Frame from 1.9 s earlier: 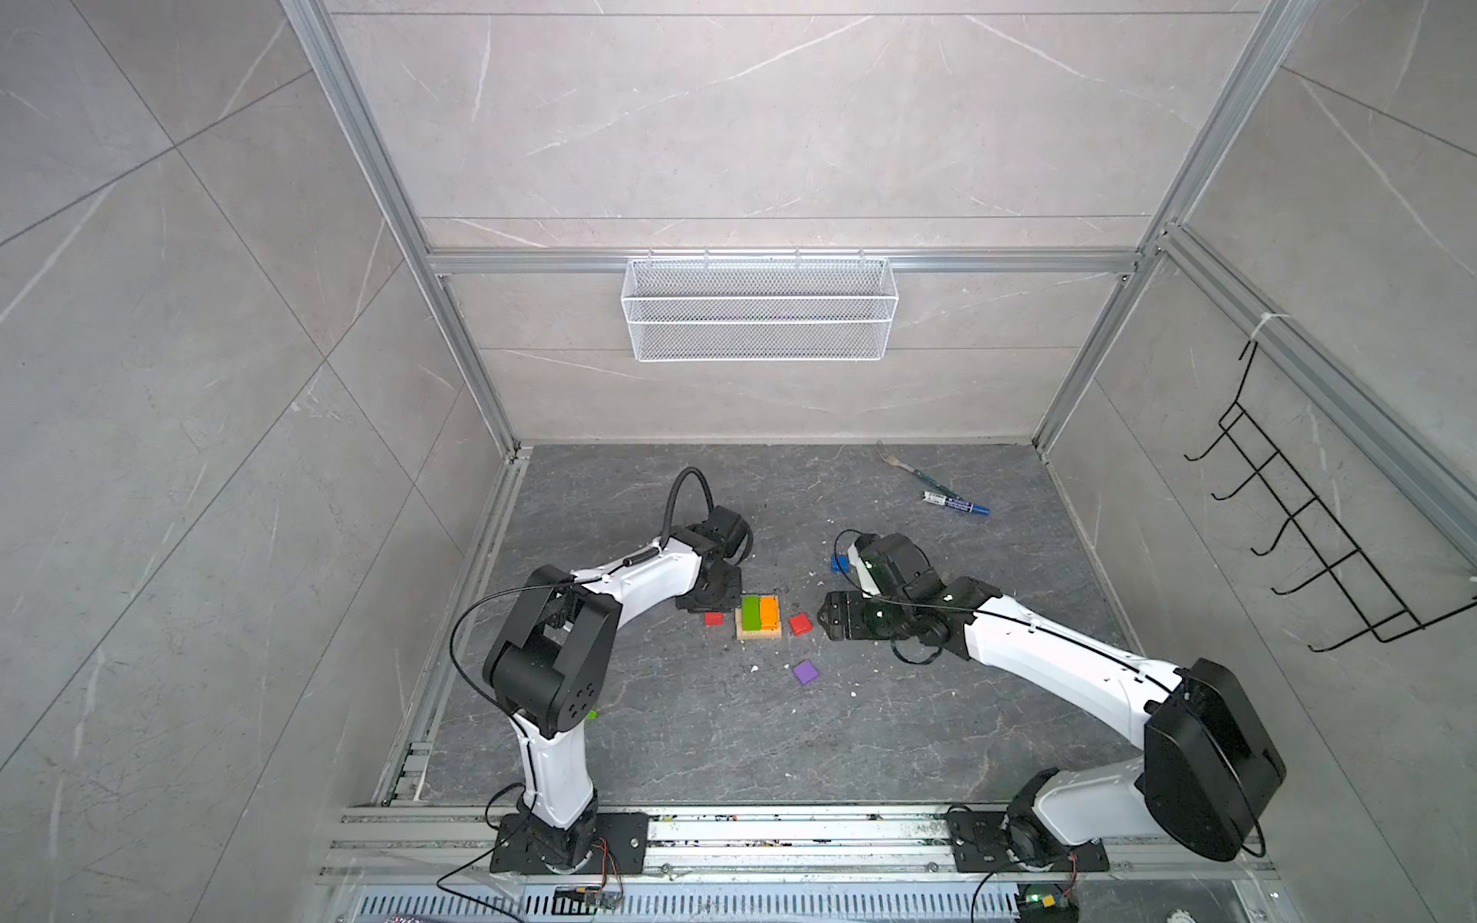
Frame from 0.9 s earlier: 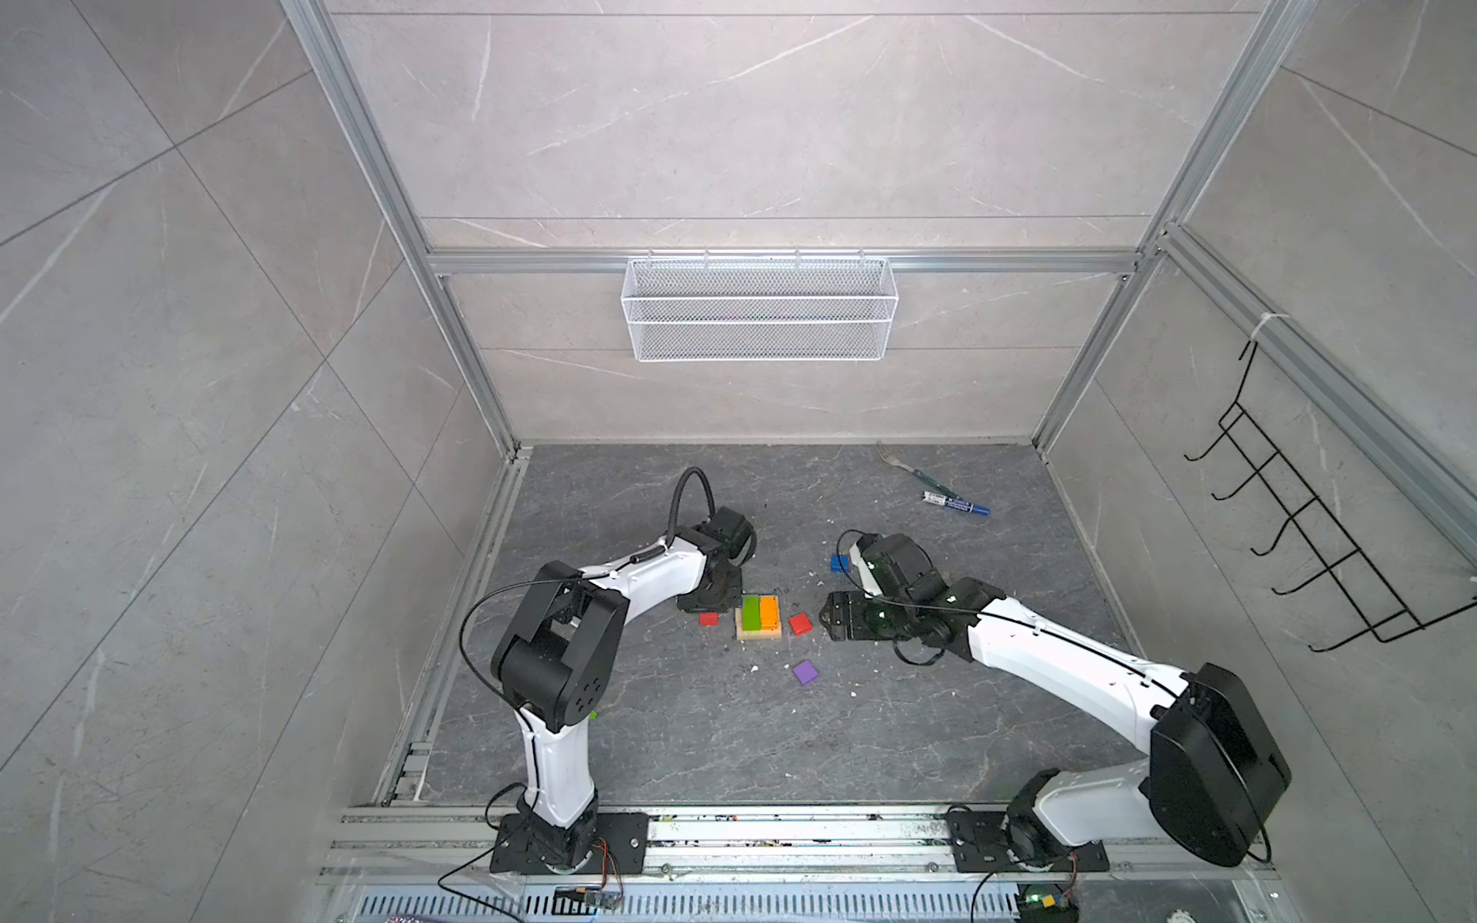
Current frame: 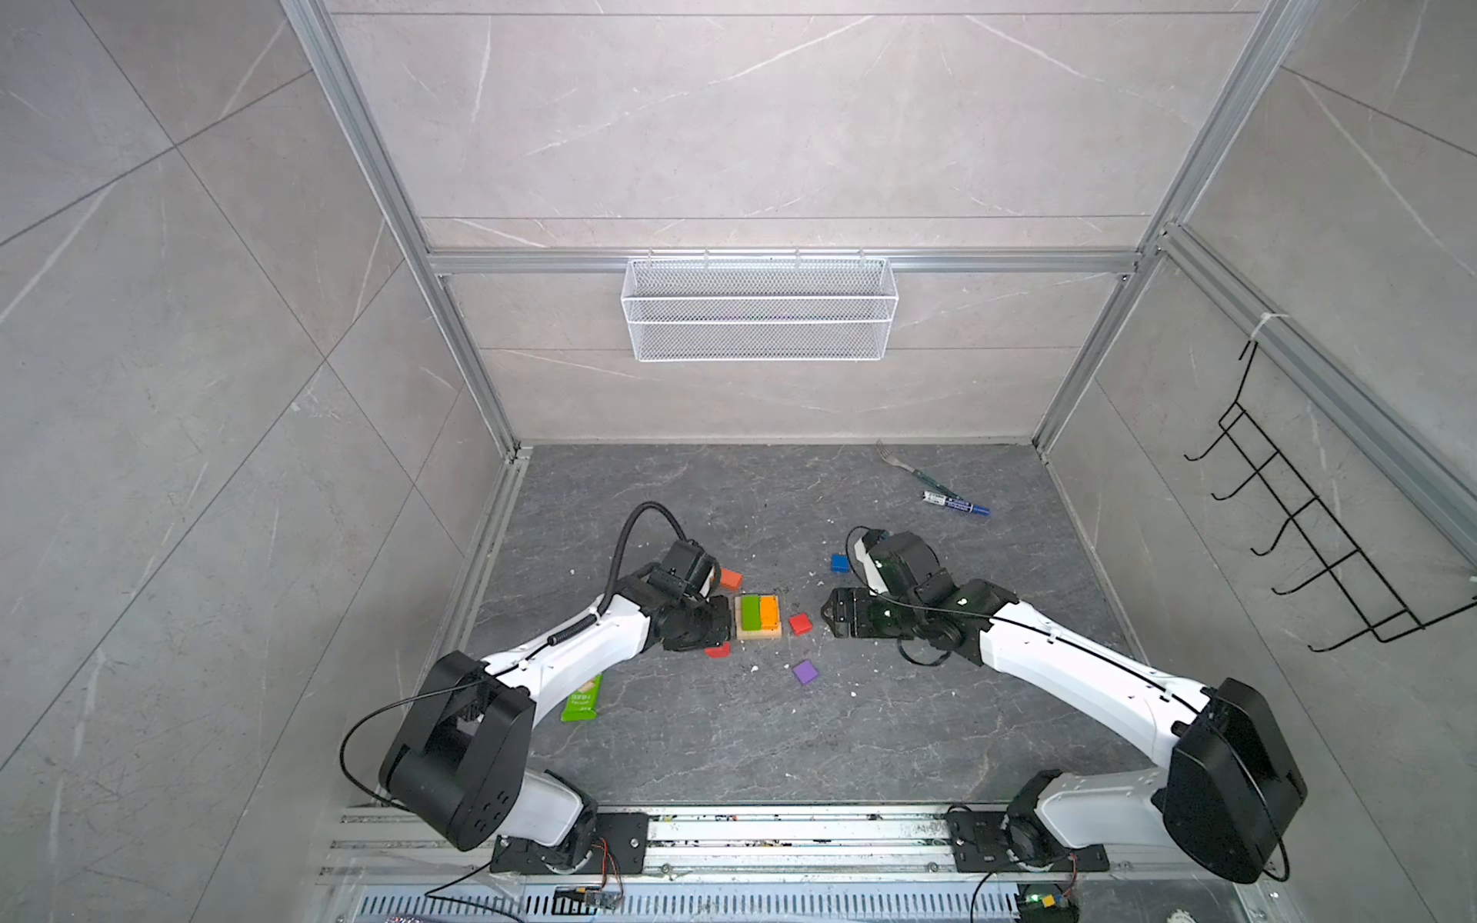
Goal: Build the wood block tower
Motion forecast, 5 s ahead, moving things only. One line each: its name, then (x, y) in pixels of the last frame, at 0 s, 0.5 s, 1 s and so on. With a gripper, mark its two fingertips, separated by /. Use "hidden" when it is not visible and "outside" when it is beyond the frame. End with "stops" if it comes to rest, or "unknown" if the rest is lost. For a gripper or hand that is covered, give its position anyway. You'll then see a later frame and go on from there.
red rectangular block: (718, 641) (747, 669) (778, 688) (792, 690) (791, 690) (785, 692) (783, 692) (782, 692) (782, 692) hidden hidden
robot's left gripper: (720, 633)/(728, 632) (745, 674)/(752, 672) (778, 687)/(785, 685) (792, 688)/(797, 686) (789, 688)/(796, 685) (777, 693)/(794, 686) (756, 684)/(787, 674) (698, 668)/(746, 649) (666, 668)/(713, 642) stops
robot's right gripper: (824, 613)/(865, 614) (828, 619)/(872, 618) (825, 620)/(877, 617) (822, 620)/(873, 616) (822, 621)/(873, 616) (822, 626)/(873, 617) (817, 638)/(864, 617) (792, 690)/(833, 650) (775, 717)/(803, 668) (769, 716)/(789, 671) (769, 705)/(782, 674)

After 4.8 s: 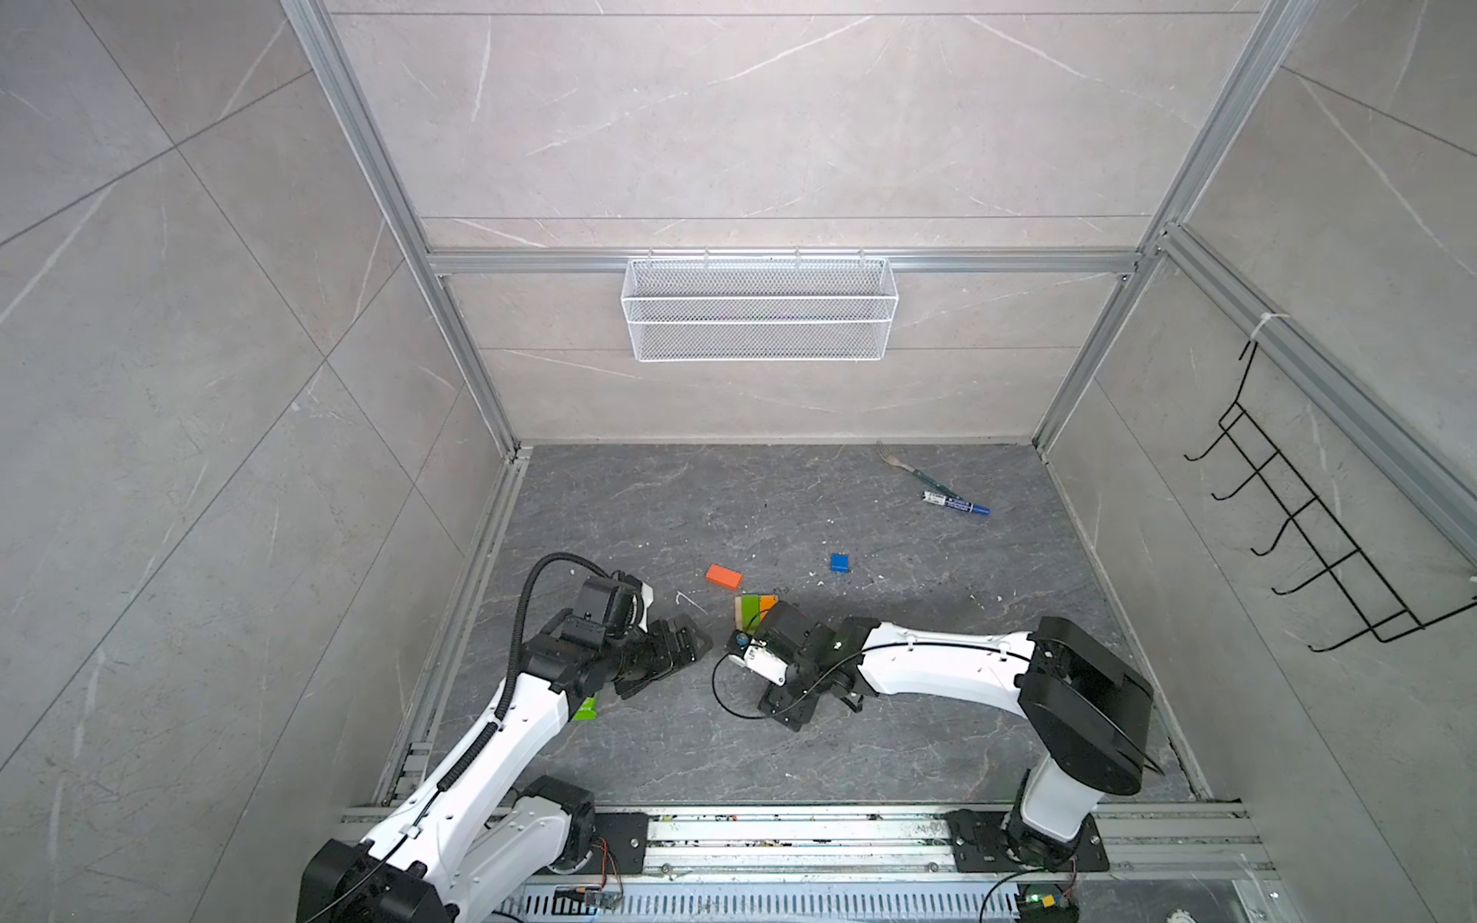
robot's right gripper: (769, 711)/(786, 673) (770, 697)/(786, 669) (769, 677)/(796, 663) (763, 678)/(794, 670) (756, 687)/(803, 664) (759, 685)/(796, 659) (763, 684)/(792, 664) (763, 684)/(794, 665) (766, 686)/(793, 670) (772, 681)/(797, 669) (759, 635)/(787, 630)

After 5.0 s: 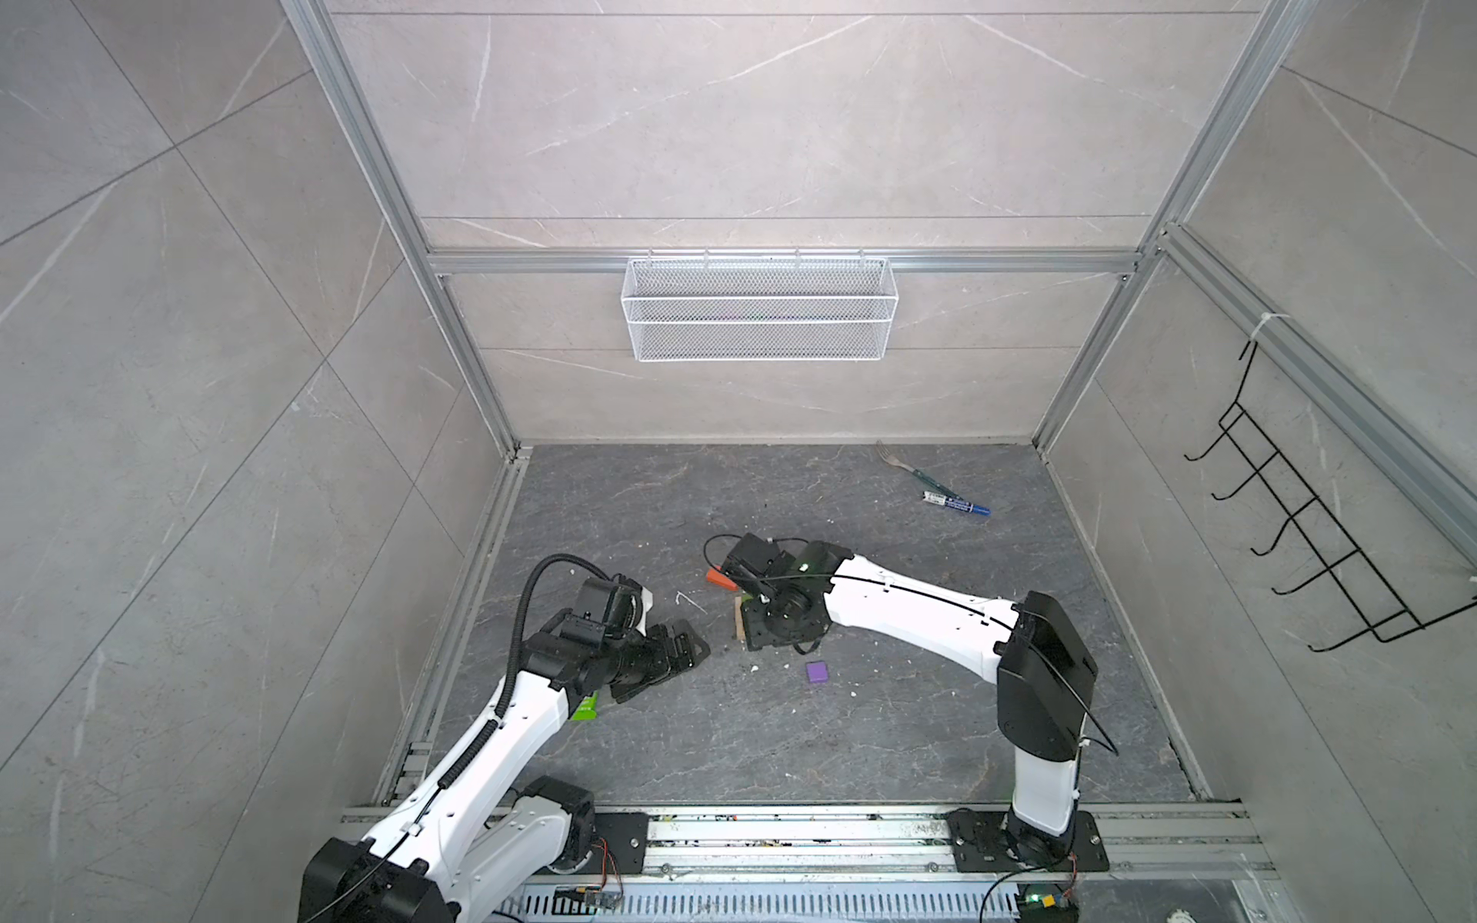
robot's right gripper: (759, 635)/(787, 630) (754, 614)/(782, 611) (750, 608)/(777, 606) (748, 607)/(774, 606) (748, 609)/(774, 607) (748, 607)/(774, 605) (747, 604)/(773, 603) (746, 605)/(772, 604) (744, 605)/(772, 603) stops

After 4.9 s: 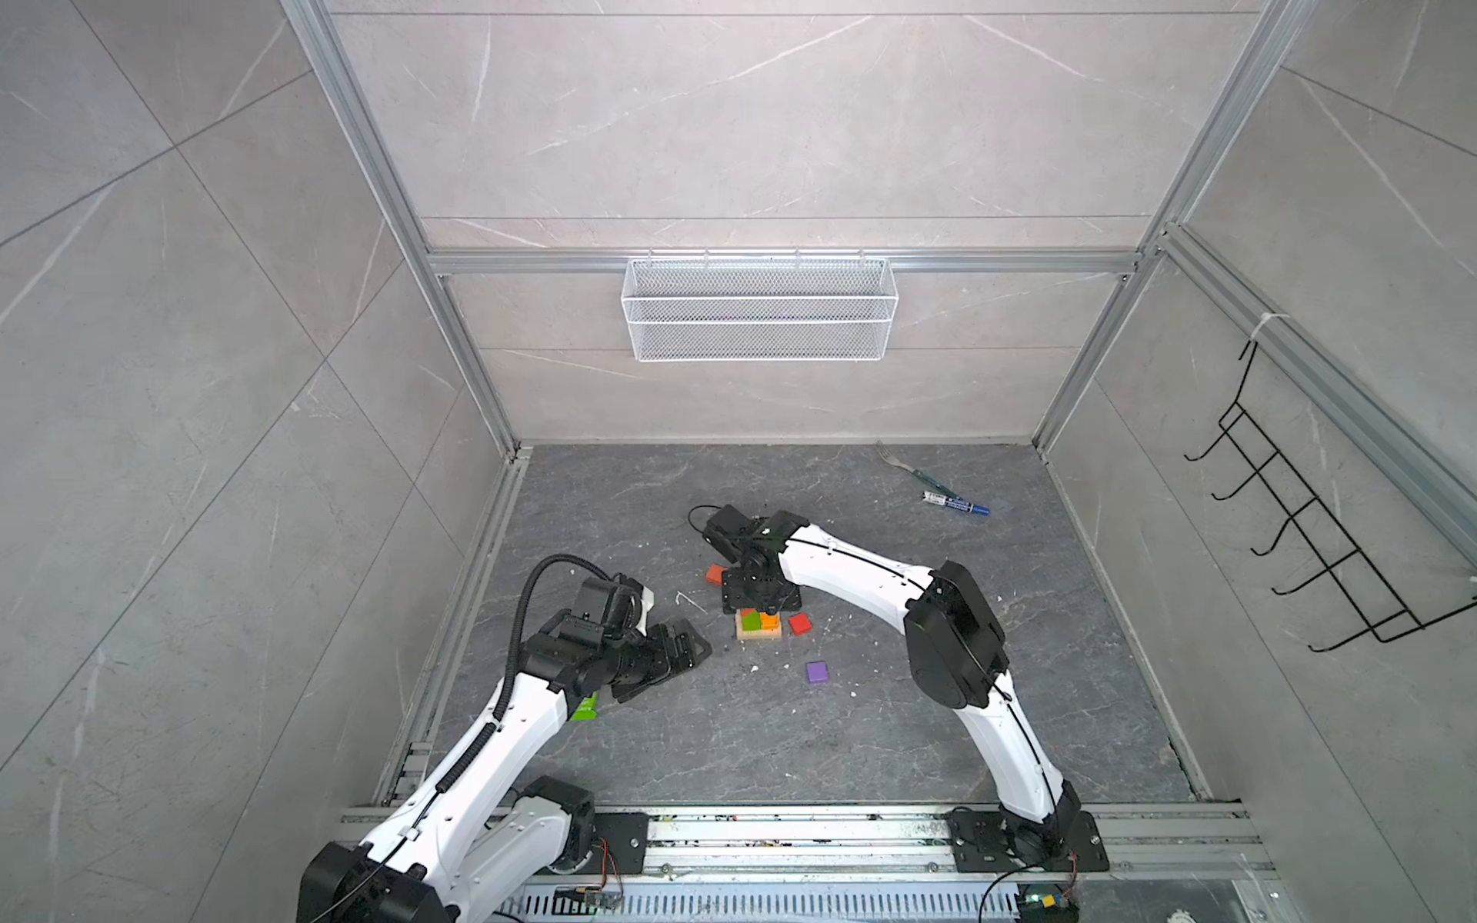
robot's left gripper: (661, 674)/(709, 650) (661, 675)/(709, 651) (662, 664)/(712, 640) (674, 623)/(723, 603) (682, 582)/(732, 571) (686, 558)/(731, 556) (696, 574)/(740, 577) stops
robot's right gripper: (737, 605)/(778, 603) (730, 602)/(784, 596) (736, 580)/(795, 573) (768, 587)/(826, 579) (802, 613)/(859, 597) (821, 630)/(877, 612) stops

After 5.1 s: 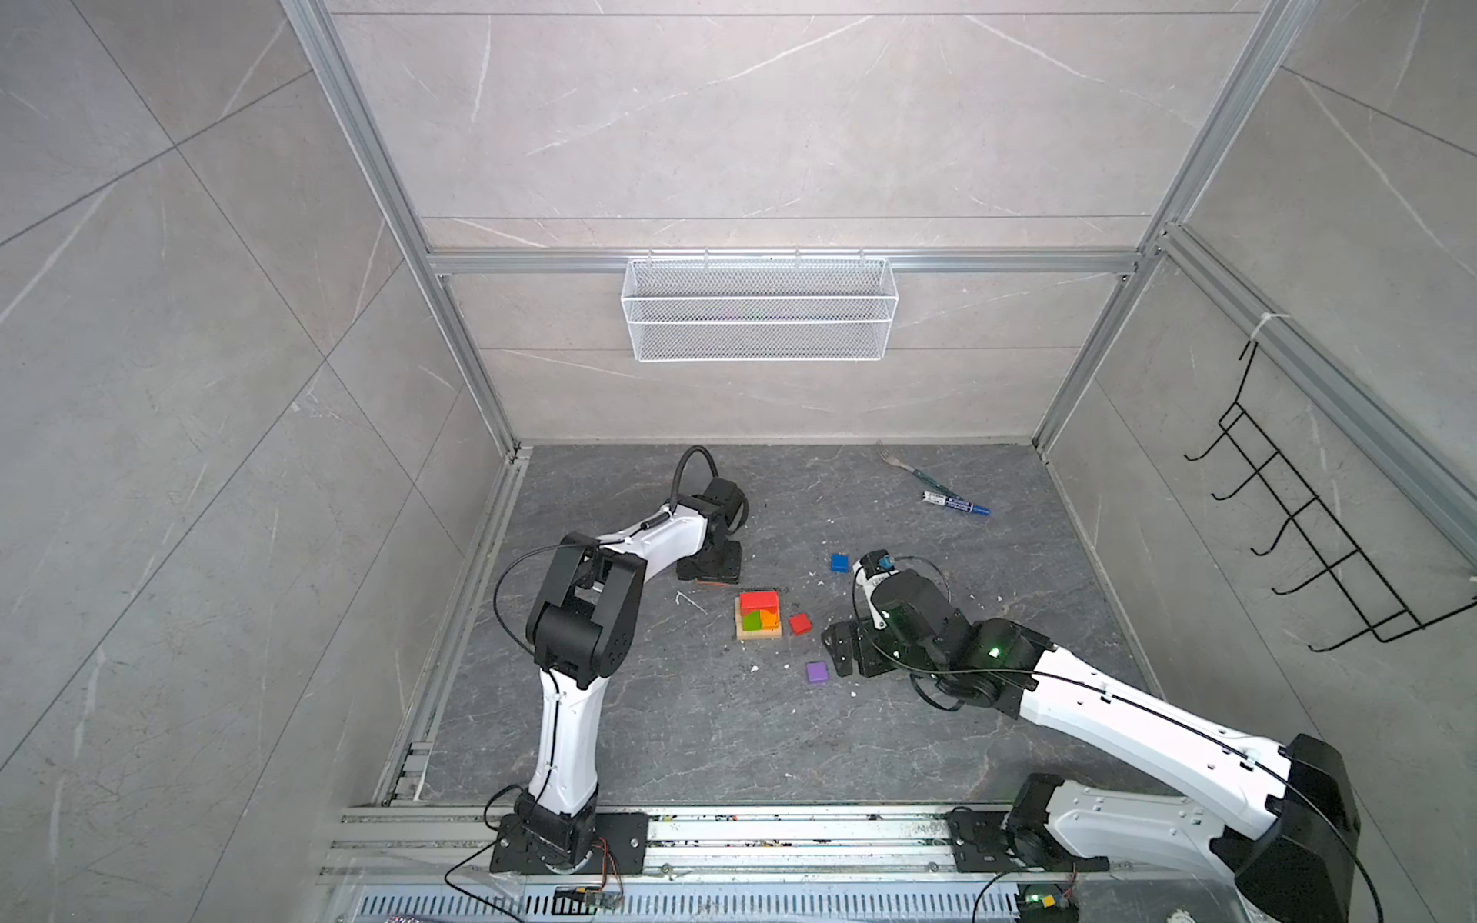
orange rectangular block: hidden (695, 595) (695, 595) (695, 596) (696, 597) (695, 602) (695, 606) (709, 603) (724, 598) (743, 591) (751, 591)
robot's left gripper: (697, 575)/(729, 577) (683, 591)/(716, 591) (674, 600)/(714, 600) (675, 598)/(717, 600) (684, 589)/(720, 595) (686, 590)/(718, 595) (677, 607)/(711, 608) (680, 604)/(715, 603) (709, 593)/(745, 592) (727, 591)/(764, 589) (735, 591)/(771, 588)

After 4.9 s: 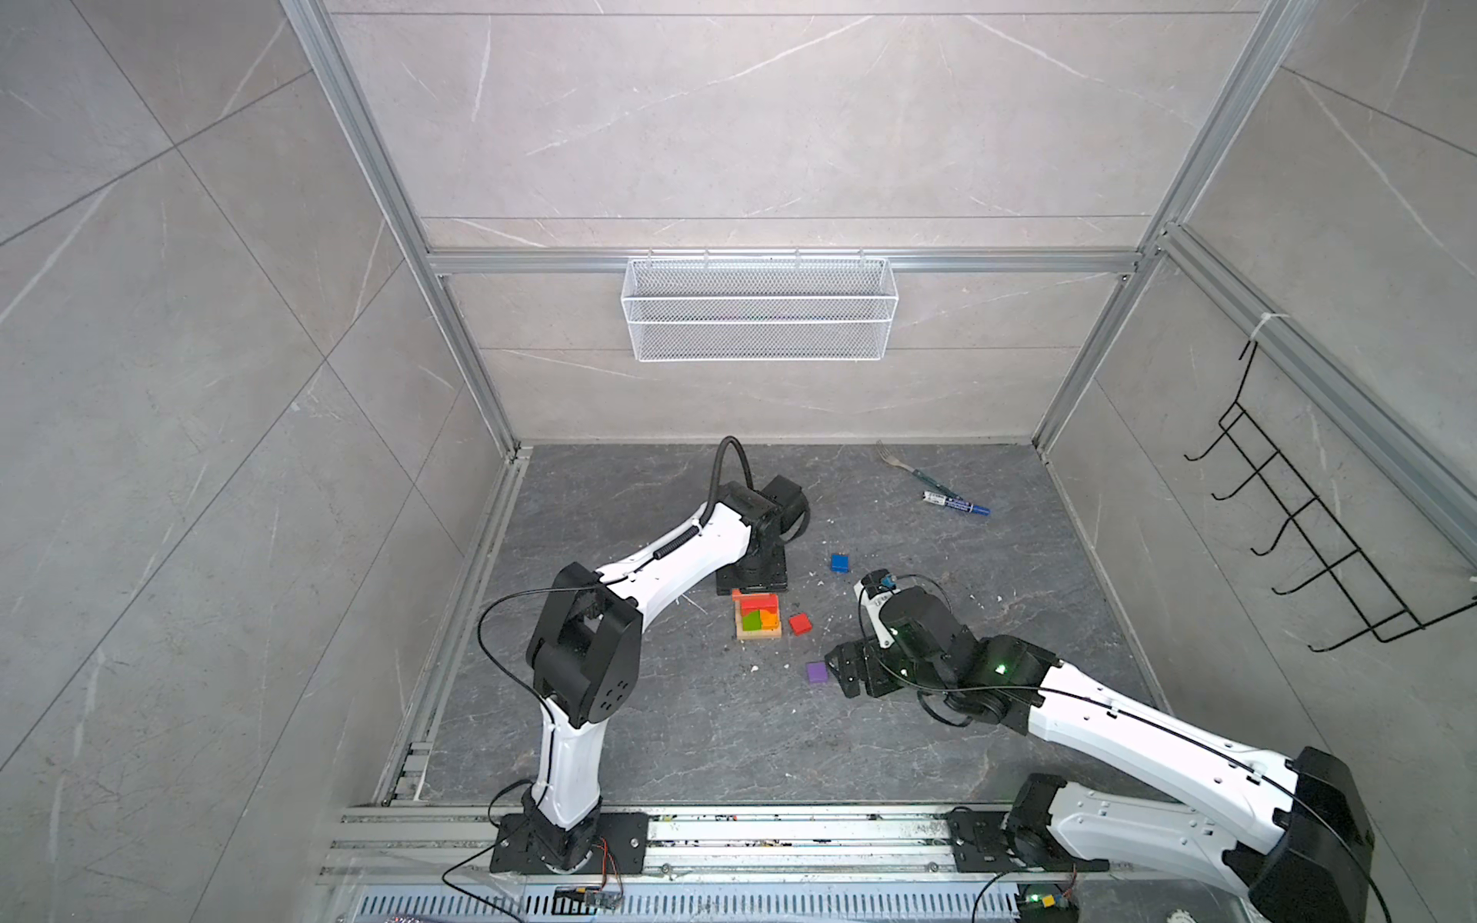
robot's left gripper: (734, 590)/(770, 587) (740, 593)/(775, 591) (743, 594)/(779, 592) (742, 592)/(778, 591) (743, 594)/(778, 592) (742, 596)/(777, 594) (741, 596)/(779, 594) (733, 599)/(789, 597) (739, 587)/(796, 585) (726, 557)/(787, 554) (668, 593)/(728, 586)

